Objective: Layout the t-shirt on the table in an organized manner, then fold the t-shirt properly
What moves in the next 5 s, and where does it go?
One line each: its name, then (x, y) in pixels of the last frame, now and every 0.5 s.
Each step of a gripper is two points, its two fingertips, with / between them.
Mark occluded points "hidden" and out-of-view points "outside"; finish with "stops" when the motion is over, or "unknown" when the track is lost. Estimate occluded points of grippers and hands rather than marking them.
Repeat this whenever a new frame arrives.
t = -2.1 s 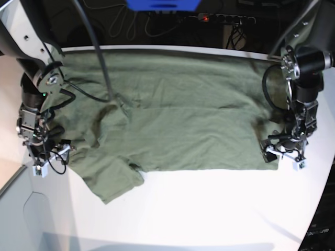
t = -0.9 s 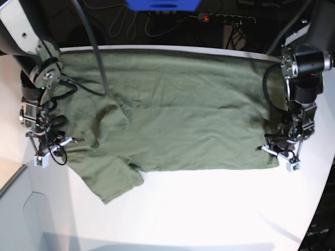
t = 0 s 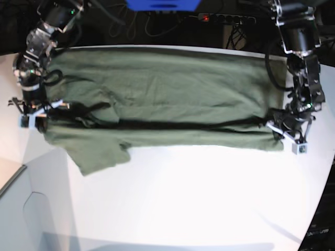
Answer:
robot's left gripper: (278, 135)/(277, 135) (274, 117)/(272, 117) (299, 121)/(283, 124) (293, 129)/(279, 134) (286, 130)/(277, 134) (284, 134)/(283, 134) (288, 139)/(287, 139) (288, 138)/(287, 138) (288, 139)/(288, 139) (288, 139)/(288, 139) (294, 155)/(294, 155)
robot's right gripper: (46, 132)/(45, 132) (49, 109)/(48, 109) (47, 118)/(32, 118) (53, 123)/(39, 123) (52, 132)/(37, 132) (50, 150)/(35, 150) (79, 148)/(60, 153) (87, 152)/(69, 156) (85, 152)/(67, 153) (81, 153)/(81, 153) (68, 171)/(67, 171)

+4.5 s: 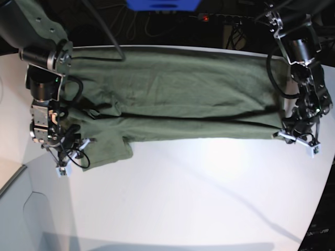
green t-shirt: (162, 99) (163, 101) (164, 104) (164, 106) (164, 106) (164, 106) (164, 106) (165, 105) (167, 104) (165, 93) (161, 87)
robot's left gripper: (288, 139)/(288, 139) (294, 155)/(294, 155) (289, 155)/(289, 155) (289, 159)/(289, 159) (289, 160)/(289, 160) (287, 157)/(287, 157) (288, 157)/(287, 157) (289, 161)/(288, 161) (293, 160)/(292, 160) (302, 141)/(301, 141) (294, 124)/(294, 124)
robot's right gripper: (81, 153)/(81, 153) (68, 171)/(67, 171) (59, 166)/(58, 166) (71, 146)/(68, 147) (79, 150)/(65, 153) (84, 144)/(71, 147) (78, 144)/(78, 144) (63, 168)/(63, 168) (64, 144)/(64, 145) (64, 116)/(64, 116) (63, 89)/(62, 89)

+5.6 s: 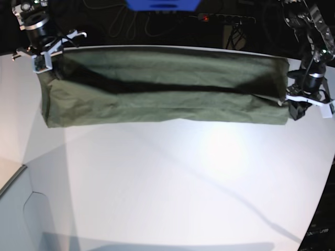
robot's left gripper: (296, 116)/(295, 116) (293, 102)/(292, 102) (290, 103)/(290, 103) (287, 94)/(286, 94) (294, 82)/(278, 92) (295, 83)/(279, 93) (292, 83)/(277, 94) (290, 86)/(277, 97) (290, 82)/(276, 93) (270, 84)/(261, 90) (279, 89)/(277, 90)
robot's right gripper: (62, 76)/(61, 76) (65, 66)/(65, 66) (57, 64)/(56, 64) (66, 60)/(65, 60) (46, 68)/(32, 70) (67, 80)/(52, 83) (73, 102)/(57, 103) (64, 111)/(50, 111) (64, 113)/(50, 113) (66, 114)/(52, 113) (67, 113)/(53, 113)

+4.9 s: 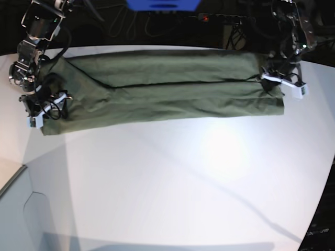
green t-shirt: (156, 87) (165, 94) (148, 96) (146, 96) (135, 95) (127, 95) (125, 94) (123, 94) stops
robot's left gripper: (269, 85)/(267, 86) (284, 96)/(283, 97) (243, 112)/(241, 112) (242, 116)/(241, 116) (202, 116)/(201, 115) (161, 98)/(159, 98) (147, 103)/(146, 102) (144, 102)/(123, 96) (195, 119)/(175, 116) (235, 108)/(217, 111) (235, 109)/(217, 112)
robot's right gripper: (67, 113)/(52, 113) (68, 114)/(54, 114) (56, 120)/(40, 120) (59, 83)/(40, 85) (60, 81)/(41, 84) (59, 86)/(40, 89) (59, 86)/(40, 89) (59, 87)/(40, 89) (44, 100)/(25, 100) (45, 101)/(27, 100) (52, 97)/(35, 95)

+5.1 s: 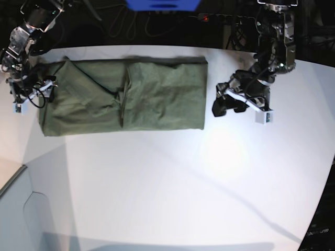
green t-shirt: (122, 96) (123, 95) (129, 95) (143, 96) (161, 102) (163, 100) (165, 99) (166, 98) stops
robot's left gripper: (235, 109)/(217, 112) (235, 109)/(217, 112) (236, 109)/(218, 112) (235, 100)/(217, 104) (235, 101)/(218, 104) (245, 95)/(228, 99) (271, 93)/(255, 99) (271, 95)/(255, 101) (271, 94)/(255, 100) (271, 91)/(255, 97) (271, 91)/(255, 97)
robot's right gripper: (52, 98)/(36, 95) (52, 100)/(51, 100) (55, 106)/(53, 106) (139, 109)/(137, 110) (184, 125)/(183, 126) (194, 116)/(192, 117) (201, 101)/(198, 104) (176, 119)/(157, 131) (186, 90)/(167, 104) (188, 85)/(186, 87) (209, 63)/(207, 65)

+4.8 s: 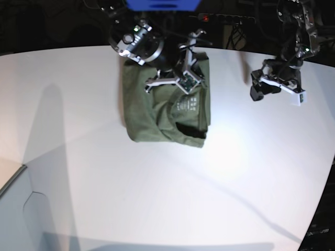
green t-shirt: (166, 98) (168, 96) (169, 94) (171, 92) (171, 92) (171, 92) (172, 92) (170, 97) (147, 104) (127, 97) (126, 102)
robot's left gripper: (271, 91)/(255, 97) (271, 91)/(255, 97) (272, 99)/(255, 105) (226, 97)/(208, 101) (217, 98)/(199, 102) (207, 104)/(205, 105) (208, 102)/(207, 102) (211, 112)/(210, 112) (155, 140)/(154, 139) (121, 135)/(120, 133) (125, 159)/(116, 144)
robot's right gripper: (201, 78)/(199, 79) (206, 52)/(205, 54) (195, 76)/(180, 92) (141, 109)/(123, 119) (140, 107)/(123, 117) (140, 107)/(123, 117) (140, 104)/(123, 114) (100, 123)/(82, 129) (61, 118)/(44, 118) (49, 109)/(32, 107) (53, 109)/(36, 108)

